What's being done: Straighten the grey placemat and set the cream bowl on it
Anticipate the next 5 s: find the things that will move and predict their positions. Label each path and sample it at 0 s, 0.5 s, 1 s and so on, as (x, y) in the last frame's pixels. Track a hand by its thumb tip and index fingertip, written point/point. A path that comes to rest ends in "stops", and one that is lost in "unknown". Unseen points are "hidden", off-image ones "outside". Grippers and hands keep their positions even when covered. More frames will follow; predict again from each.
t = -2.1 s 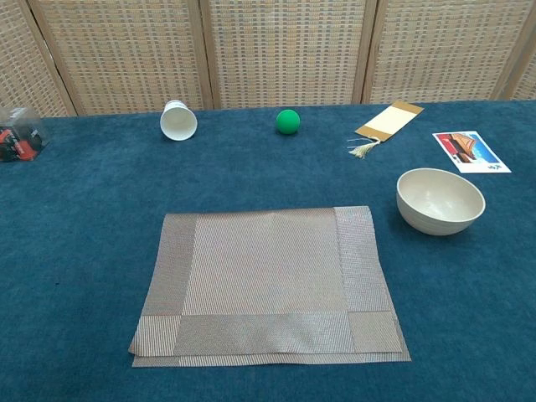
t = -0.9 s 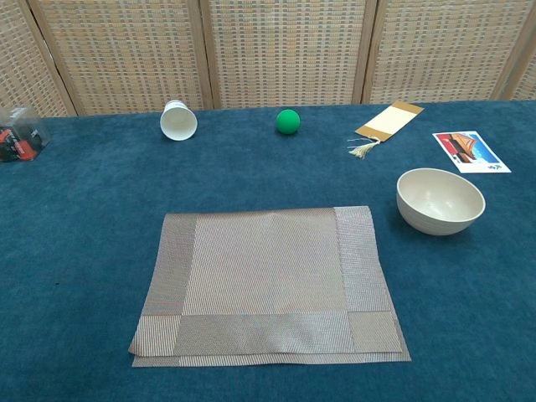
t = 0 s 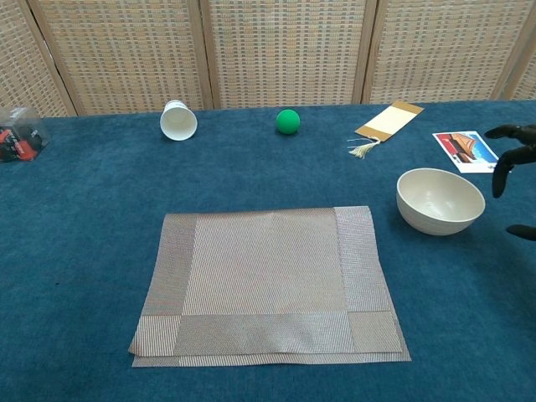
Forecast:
cream bowl: (440, 201) (440, 201) (440, 201) (441, 198) (458, 180) (504, 152) hidden (534, 193) hidden hidden hidden
right robot hand: (508, 229)/(497, 196) (477, 232)/(466, 205) (461, 245)/(446, 213) (450, 244)/(444, 219) (455, 225)/(470, 213) (505, 199)/(521, 187) outside outside outside outside outside

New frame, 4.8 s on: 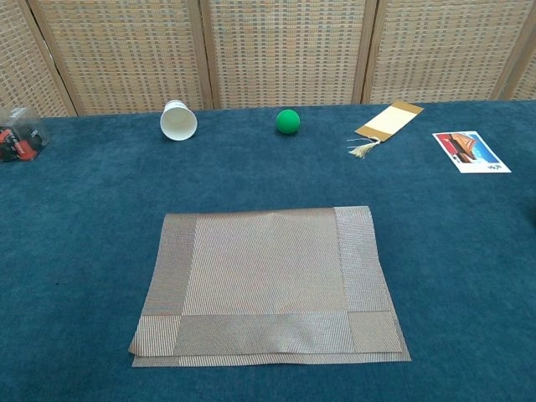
grey woven placemat: (269, 288) (269, 288) (269, 288) (269, 288) (269, 288) (269, 288) (269, 288) (268, 288) (267, 288) (264, 286) (260, 276)
left robot hand: outside outside (93, 302)/(116, 281) (100, 330)/(119, 313) (109, 355)/(126, 339) (119, 360)/(135, 344) (129, 359)/(142, 345) (134, 348)/(143, 345) (133, 308)/(139, 310) (141, 236)/(148, 237) (174, 154)/(180, 152)

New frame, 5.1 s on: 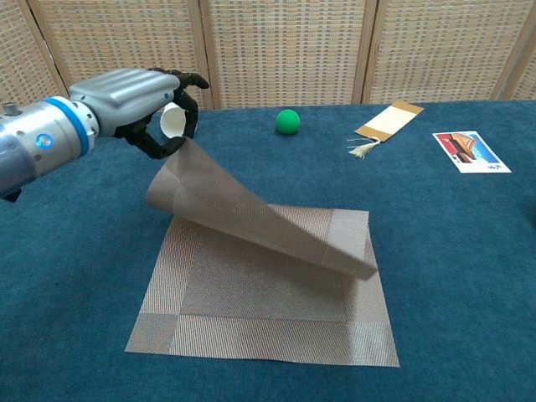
grey woven placemat: (259, 273) (268, 238) (268, 234) (267, 254) (267, 260) stops
left robot hand: (183, 141)/(188, 138) (196, 107)/(200, 104) (196, 105)/(200, 101) (187, 120)/(210, 68) (180, 132)/(211, 67) (146, 170)/(180, 97) (34, 231)/(75, 138) outside outside outside outside
right robot hand: outside outside outside outside outside outside outside outside (533, 270)/(479, 197) (486, 300)/(432, 224) (462, 321)/(409, 238)

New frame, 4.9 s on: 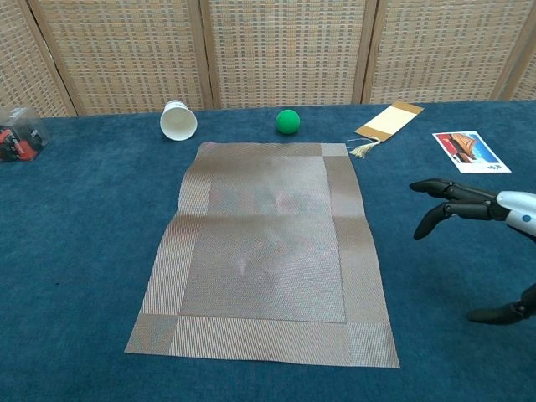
grey woven placemat: (267, 260) (267, 260) (267, 260) (267, 260) (266, 258) (265, 256) (265, 256) (268, 253) (291, 251) (354, 251) (397, 241)
right robot hand: (469, 316)/(416, 237) (432, 340)/(379, 244) (420, 359)/(366, 253) (410, 368)/(360, 260) (385, 351)/(348, 259) (376, 327)/(357, 281) (378, 328)/(374, 295) (389, 311)/(386, 295) (422, 295)/(419, 278) (502, 254)/(500, 237) (531, 214)/(534, 198)

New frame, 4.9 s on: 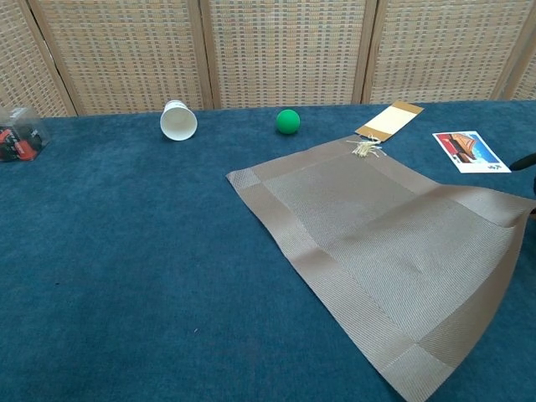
grey woven placemat: (391, 245) (421, 224) (429, 221) (435, 219) stops
left robot hand: outside outside outside outside (0, 163)/(24, 75) (96, 159)/(133, 84) (196, 174)/(233, 119) (247, 189)/(282, 139) (274, 198)/(306, 151) (278, 200)/(308, 157) (279, 199)/(307, 163)

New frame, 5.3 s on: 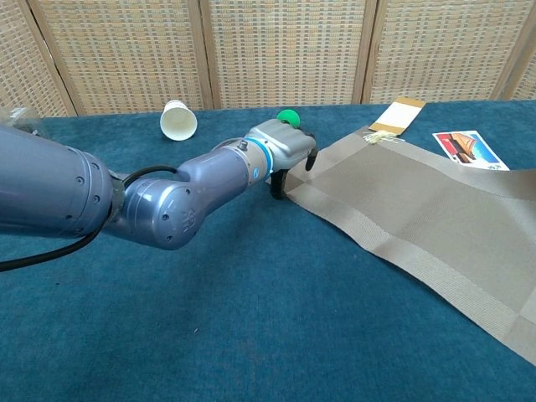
grey woven placemat: (435, 219) (437, 219) (437, 220) (436, 221) (431, 225) (411, 229) (386, 234) (356, 247) (330, 265) (319, 283) (316, 300)
left robot hand: (282, 197)/(307, 169) (289, 186)/(299, 177) (289, 186)/(292, 183) (288, 186)/(290, 183) (277, 173)/(281, 170) (247, 166)/(251, 162) (218, 178)/(222, 174) (181, 202)/(186, 199) (150, 244)/(156, 242) (139, 296)/(145, 296) (130, 345)/(136, 347)

